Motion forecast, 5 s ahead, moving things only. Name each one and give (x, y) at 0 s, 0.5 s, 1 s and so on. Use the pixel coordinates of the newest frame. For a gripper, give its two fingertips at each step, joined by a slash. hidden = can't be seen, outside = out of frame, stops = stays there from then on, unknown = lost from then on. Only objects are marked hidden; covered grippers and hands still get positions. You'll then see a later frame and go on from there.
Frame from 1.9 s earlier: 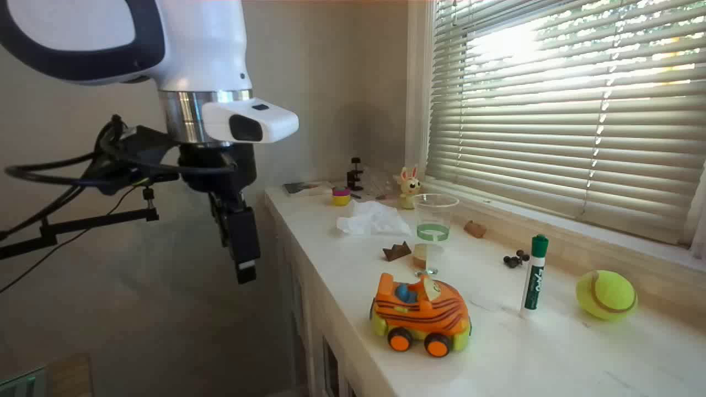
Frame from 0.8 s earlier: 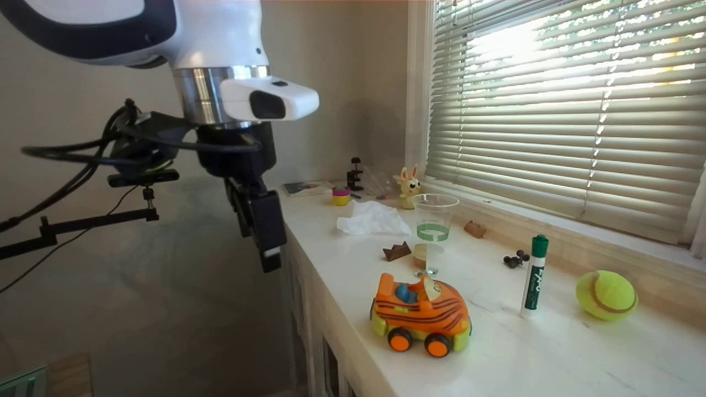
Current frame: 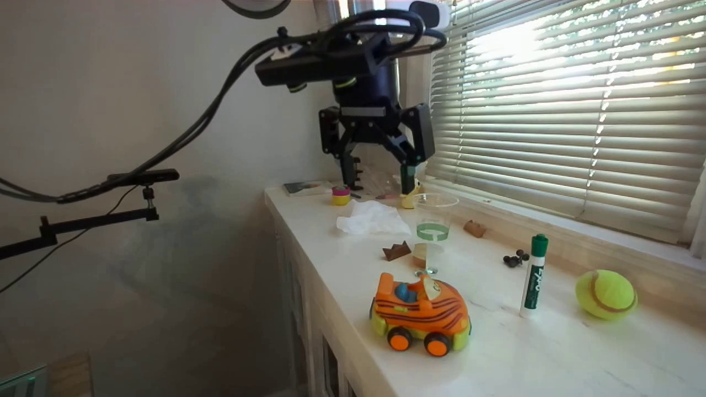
gripper: (407, 193)/(353, 185) (402, 183)/(353, 177) (408, 182)/(358, 177) (464, 152)/(410, 155) (501, 164)/(446, 161) (495, 176)/(447, 166) (489, 189)/(445, 176) (481, 200)/(440, 186) (477, 211)/(440, 197) (472, 215)/(443, 203) (465, 218)/(452, 213)

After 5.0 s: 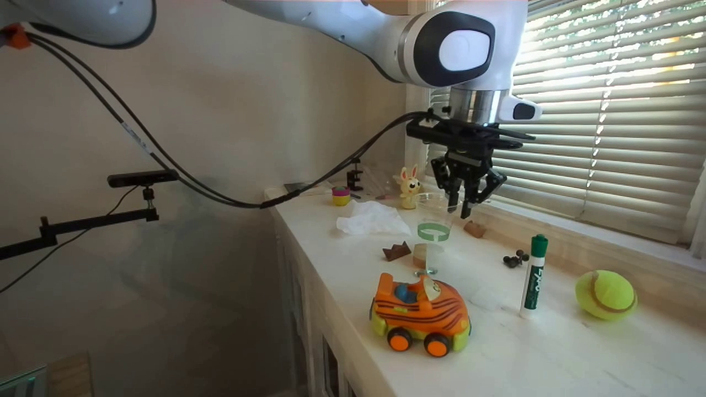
clear plastic cup with green band: (435, 223) (445, 224) (454, 233) (462, 242) (471, 250) (480, 248) (488, 244) (490, 243) (486, 243) stops
gripper: (465, 218)/(452, 213) (464, 209)/(461, 208) (473, 205)/(470, 205) (481, 207)/(478, 208) (487, 220)/(484, 220) (495, 217)/(492, 217) (501, 214)/(497, 215) (504, 212)/(500, 213) (517, 208)/(486, 215) (522, 203)/(484, 212) (525, 200)/(483, 210)

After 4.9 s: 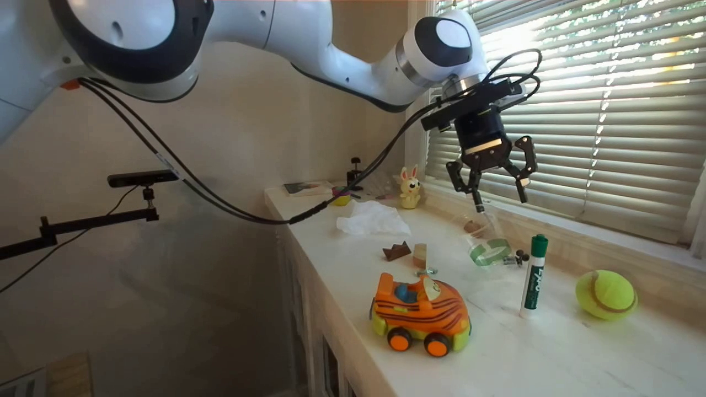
clear plastic cup with green band: (483, 243) (479, 244) (473, 244) stops
gripper: (524, 202)/(483, 211) (528, 192)/(481, 204) (530, 183)/(478, 198) (508, 141)/(459, 158) (481, 121)/(431, 133) (471, 158)/(417, 162) (481, 161)/(426, 167) (501, 171)/(450, 182) (498, 193)/(453, 205) (502, 212)/(459, 226) (507, 221)/(464, 234)

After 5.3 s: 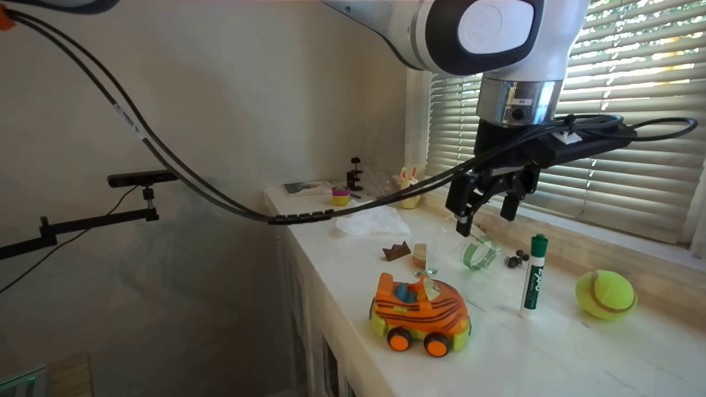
clear plastic cup with green band: (469, 245) (469, 245) (469, 245) (469, 245) (469, 245) (469, 245) (468, 244) (467, 244) (467, 237) (462, 225) (458, 208)
gripper: (506, 222)/(464, 235) (513, 228)/(475, 244) (512, 236)/(478, 254) (514, 239)/(481, 258) (513, 244)/(482, 263) (509, 247)/(479, 265) (502, 249)/(477, 263) (495, 252)/(481, 260) (494, 242)/(484, 249) (489, 226)/(481, 231) (482, 206)/(476, 207)

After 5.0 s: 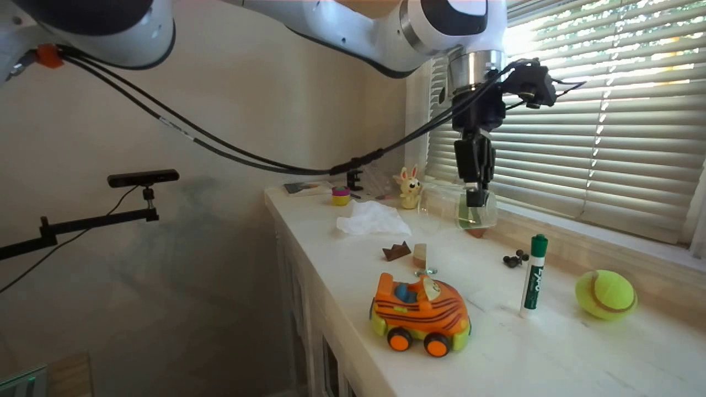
clear plastic cup with green band: (458, 208) (479, 213) (501, 219) (515, 224) (523, 229) (522, 234) (521, 237) (524, 238) (560, 262) stops
gripper: (482, 206)/(476, 207) (495, 210)/(490, 207) (524, 208)/(519, 202) (541, 203)/(536, 197) (546, 207)/(540, 205) (544, 214)/(538, 213) (535, 220)/(529, 219) (534, 220)/(523, 218) (533, 216)/(518, 212) (520, 184)/(509, 184) (525, 152)/(519, 161)

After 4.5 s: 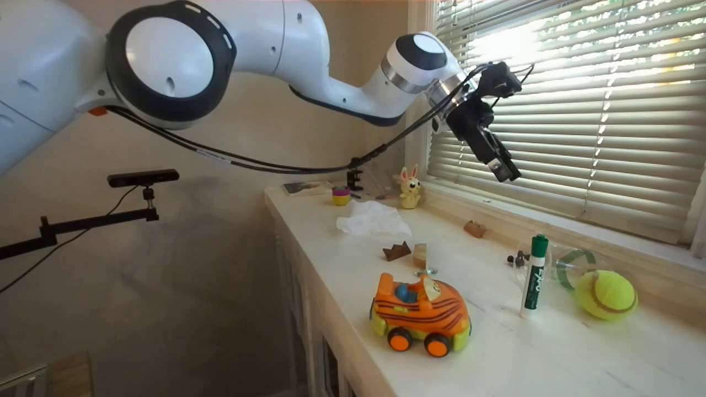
gripper: (518, 180)/(508, 181) (526, 152)/(520, 162) (511, 173)/(507, 188) (514, 200)/(510, 217) (517, 202)/(514, 219) (538, 201)/(551, 217) (563, 216)/(593, 239) (581, 221)/(619, 248) (575, 235)/(611, 264) (569, 233)/(602, 263) (554, 235)/(584, 264)

